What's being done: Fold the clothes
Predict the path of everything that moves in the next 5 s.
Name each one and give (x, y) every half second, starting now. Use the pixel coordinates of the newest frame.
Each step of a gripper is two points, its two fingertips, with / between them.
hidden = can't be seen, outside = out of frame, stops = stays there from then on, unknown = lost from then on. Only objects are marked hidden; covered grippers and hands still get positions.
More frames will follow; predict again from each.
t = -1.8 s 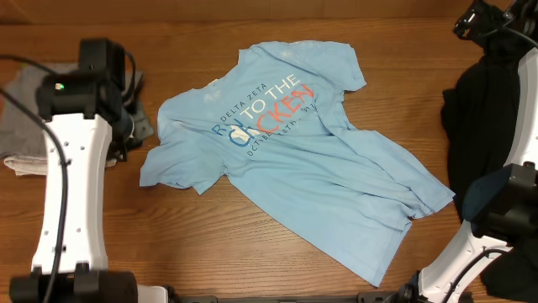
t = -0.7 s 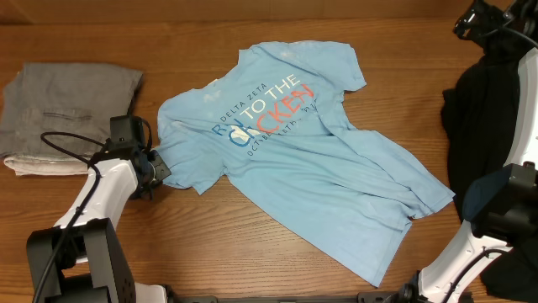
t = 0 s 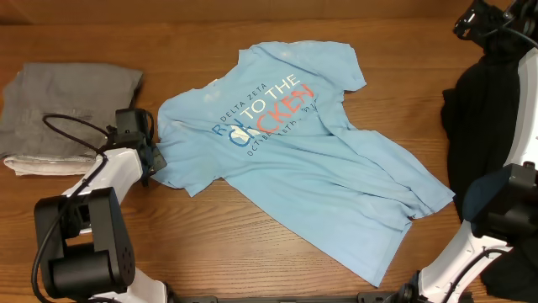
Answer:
light blue printed t-shirt: (296, 151) (296, 151) (296, 151) (296, 151) (292, 152) (291, 152) (291, 152) (291, 152) (284, 151) (276, 150) (271, 149)
robot's left gripper: (140, 169)/(140, 169) (129, 142)/(132, 141) (192, 168)/(192, 168) (199, 176)/(199, 176) (197, 202)/(197, 202) (194, 176)/(195, 176) (217, 87)/(217, 87) (258, 85)/(258, 85) (230, 90)/(230, 90) (201, 82)/(211, 80) (158, 23)/(203, 14)

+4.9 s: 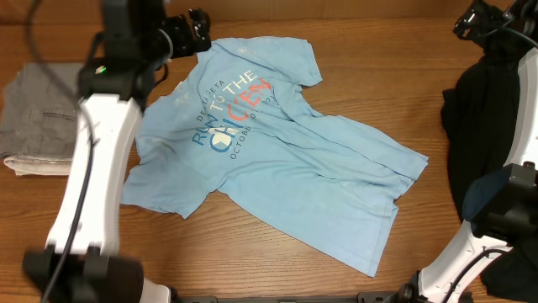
robot's right gripper: (458, 24)/(494, 47) (458, 24)/(494, 47) (439, 38)/(463, 57) (339, 63)/(339, 63) (303, 88)/(303, 88) (290, 86)/(290, 86) (295, 89)/(295, 89) (298, 64)/(299, 64) (343, 54)/(352, 56) (430, 112)/(436, 117) (425, 153)/(437, 165)

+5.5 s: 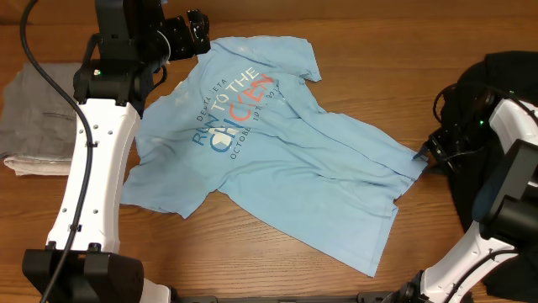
robot's right gripper: (414, 158)/(423, 170) (415, 159)/(424, 170) (421, 159)/(421, 159) (438, 128)/(438, 128) (439, 122)/(440, 122) (439, 111)/(447, 119) (393, 131)/(401, 139) (393, 135)/(401, 145) (396, 138)/(397, 140) (400, 127)/(400, 127) (404, 114)/(406, 116)

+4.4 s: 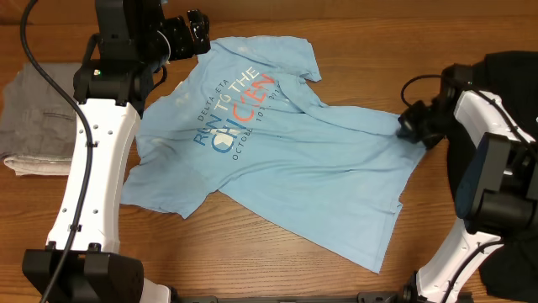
robot's right gripper: (398, 136)/(398, 136) (404, 115)/(405, 117) (405, 112)/(410, 119) (408, 113)/(408, 113) (410, 104)/(410, 104) (415, 89)/(415, 89) (419, 84)/(420, 85) (416, 60)/(432, 76) (427, 73)/(448, 94) (432, 106)/(456, 128) (416, 155)/(426, 162)

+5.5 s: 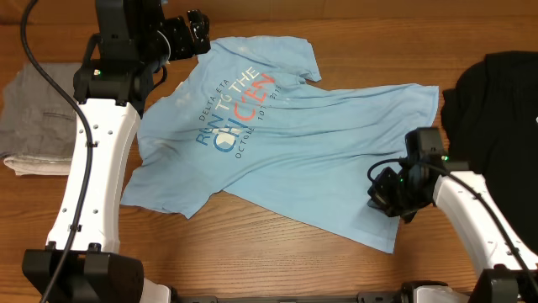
light blue printed t-shirt: (281, 137) (281, 137) (281, 137) (298, 150) stops
robot's left gripper: (163, 30)/(206, 21) (163, 30)/(206, 21) (163, 30)/(206, 21) (163, 30)/(206, 21) (163, 30)/(206, 21) (163, 30)/(206, 21) (162, 23)/(205, 14) (177, 20)/(219, 15) (233, 26)/(234, 26) (228, 59)/(228, 59) (216, 81)/(216, 81)
robot's right gripper: (369, 205)/(369, 205) (370, 213)/(370, 213) (377, 221)/(377, 221) (402, 245)/(402, 245) (425, 229)/(425, 229) (444, 162)/(467, 202) (437, 158)/(464, 194) stops

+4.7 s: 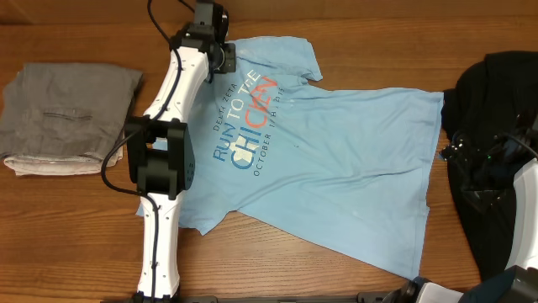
light blue printed t-shirt: (301, 151) (301, 152) (300, 155) (300, 155) (300, 155) (300, 155) (296, 152) (291, 149) stops
robot's left gripper: (221, 63)/(222, 63) (210, 95)/(211, 95) (201, 123)/(201, 123) (210, 38)/(210, 38) (253, 42)/(253, 42) (253, 58)/(253, 58) (238, 52)/(238, 52) (207, 18)/(217, 18) (207, 12)/(220, 11) (185, 27)/(206, 25) (157, 59)/(183, 58)

